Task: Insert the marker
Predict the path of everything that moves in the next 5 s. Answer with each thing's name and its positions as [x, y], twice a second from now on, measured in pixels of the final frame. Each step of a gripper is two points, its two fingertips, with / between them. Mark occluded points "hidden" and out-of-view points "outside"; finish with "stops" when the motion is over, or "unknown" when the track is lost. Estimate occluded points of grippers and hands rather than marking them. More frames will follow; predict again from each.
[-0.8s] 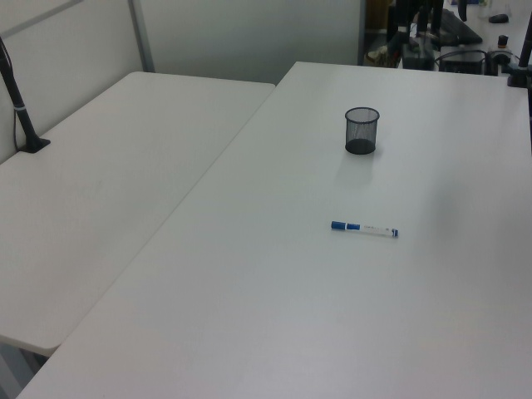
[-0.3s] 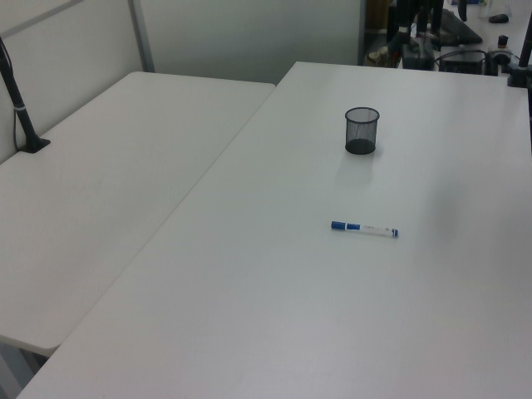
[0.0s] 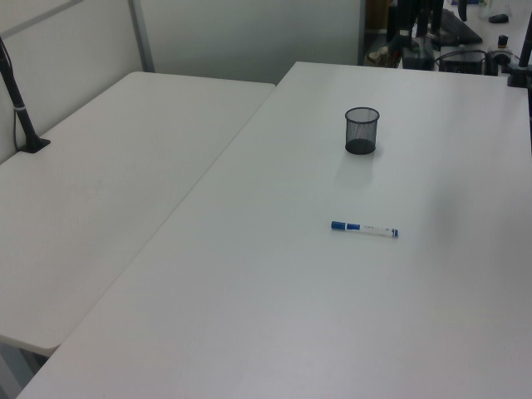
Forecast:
blue and white marker: [365, 229] [365, 229] [365, 229] [365, 229] [365, 229] [365, 229] [365, 229] [364, 233] [361, 225] [346, 177] [332, 101]
gripper: [421, 34]/[405, 47] [420, 36]/[405, 48] [410, 45]/[399, 59] [385, 100]/[381, 119] [351, 172]/[344, 194] [349, 201]/[342, 223] [349, 222]/[344, 239] [347, 231]/[344, 239] [345, 230]/[344, 235] [331, 173]/[329, 177] [317, 85]/[313, 87]

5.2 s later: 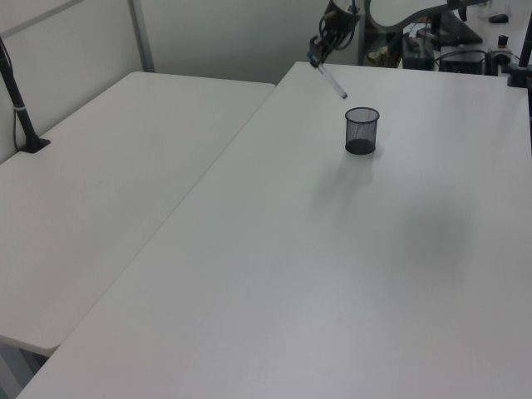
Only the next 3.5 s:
blue and white marker: [327, 76] [337, 81] [348, 109] [358, 124] stops
gripper: [318, 64]/[314, 66] [332, 70]/[327, 72] [339, 96]/[335, 99] [346, 92]/[330, 103] [373, 81]/[352, 96] [400, 76]/[383, 95] [402, 64]/[387, 82] unknown

